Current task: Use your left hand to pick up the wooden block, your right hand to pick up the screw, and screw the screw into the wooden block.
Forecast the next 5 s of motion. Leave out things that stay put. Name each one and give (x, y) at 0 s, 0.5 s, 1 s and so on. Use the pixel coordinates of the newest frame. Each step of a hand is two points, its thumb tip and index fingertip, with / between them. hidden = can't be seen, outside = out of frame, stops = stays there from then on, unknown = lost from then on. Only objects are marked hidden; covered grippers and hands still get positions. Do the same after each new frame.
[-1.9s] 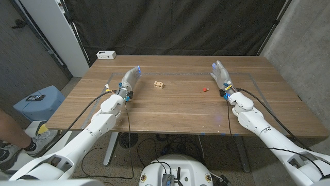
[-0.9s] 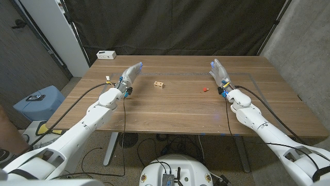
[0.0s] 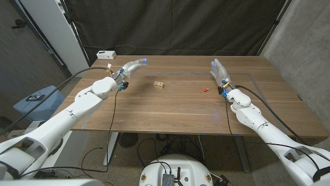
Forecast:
left robot hand: (145, 66)/(145, 60) (148, 66)/(148, 60) (148, 68)/(152, 60) (150, 70)/(154, 62) (152, 73)/(156, 63) (153, 75)/(157, 64) (154, 77)/(159, 67) (155, 81)/(161, 71) (155, 83)/(161, 73) (155, 85)/(161, 76) (156, 86)/(162, 79)

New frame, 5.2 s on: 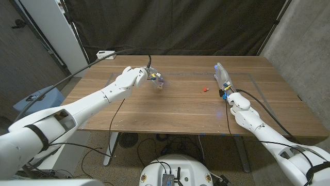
wooden block with holes: (159, 85) (159, 85) (159, 85) (159, 85) (159, 85) (159, 85) (159, 85) (159, 85) (159, 84) (161, 81) (163, 79)
left robot hand: (156, 86)/(162, 80) (156, 86)/(163, 81) (156, 86)/(163, 81) (156, 86)/(163, 82) (156, 86)/(163, 82) (156, 86)/(163, 83) (156, 86)/(162, 83) (156, 86)/(162, 83) (157, 85)/(162, 81) (158, 84)/(162, 78) (160, 81)/(163, 75)

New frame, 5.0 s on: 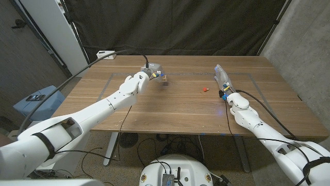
wooden block with holes: (163, 79) (166, 75) (170, 73) (172, 71) (174, 70) (175, 69) (177, 69) (178, 70) (181, 72) (182, 74) (183, 75)
left robot hand: (160, 81)/(163, 75) (164, 79)/(166, 73) (168, 77)/(168, 71) (171, 75)/(171, 69) (173, 74)/(172, 68) (174, 73)/(173, 68) (177, 73)/(174, 68) (180, 74)/(176, 69) (182, 76)/(178, 71) (184, 78)/(180, 72) (184, 80)/(181, 74)
right robot hand: (214, 76)/(216, 68) (215, 75)/(215, 67) (216, 74)/(215, 66) (216, 73)/(213, 66) (215, 71)/(210, 66) (211, 70)/(210, 67) (208, 73)/(209, 68) (207, 76)/(207, 70) (207, 79)/(206, 70) (207, 81)/(204, 71) (207, 82)/(203, 72)

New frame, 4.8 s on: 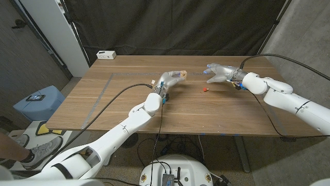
wooden block with holes: (183, 74) (183, 76) (183, 79) (183, 81) (184, 82) stops
left robot hand: (185, 79)/(181, 73) (184, 81)/(180, 76) (184, 84)/(180, 79) (184, 86)/(180, 81) (185, 88)/(181, 82) stops
right robot hand: (207, 82)/(204, 72) (206, 84)/(202, 73) (205, 86)/(200, 76) (205, 87)/(199, 78) (206, 89)/(200, 80) (206, 90)/(201, 81) (207, 91)/(201, 82) (207, 91)/(202, 83) (207, 92)/(202, 84) stops

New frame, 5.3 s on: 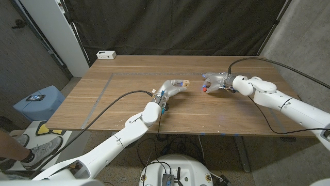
red-headed screw: (206, 89) (206, 89) (206, 89) (206, 89) (206, 89) (206, 89) (206, 89) (207, 87) (207, 84) (208, 81) (208, 78)
right robot hand: (207, 92)/(203, 86) (207, 92)/(203, 86) (206, 92)/(203, 86) (206, 91)/(203, 87) (206, 91)/(203, 87) (206, 91)/(203, 87) (207, 91)/(204, 86) (207, 89)/(205, 84) (207, 87)/(206, 81) (207, 84)/(207, 79) (207, 81)/(207, 76)

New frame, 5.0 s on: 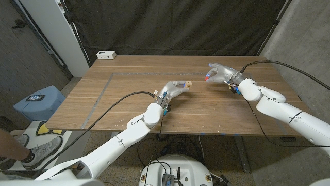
red-headed screw: (208, 78) (207, 75) (208, 72) (208, 69) (208, 66) (208, 65) (206, 65) (204, 66) (203, 67) (202, 67) (201, 67)
right robot hand: (207, 81)/(207, 76) (206, 78)/(207, 73) (206, 74)/(208, 70) (206, 71)/(209, 67) (206, 68)/(209, 65) (206, 67)/(209, 64) (205, 67)/(208, 65) (203, 67)/(207, 65) (202, 68)/(205, 66) (201, 69)/(204, 66) (199, 70)/(202, 67)

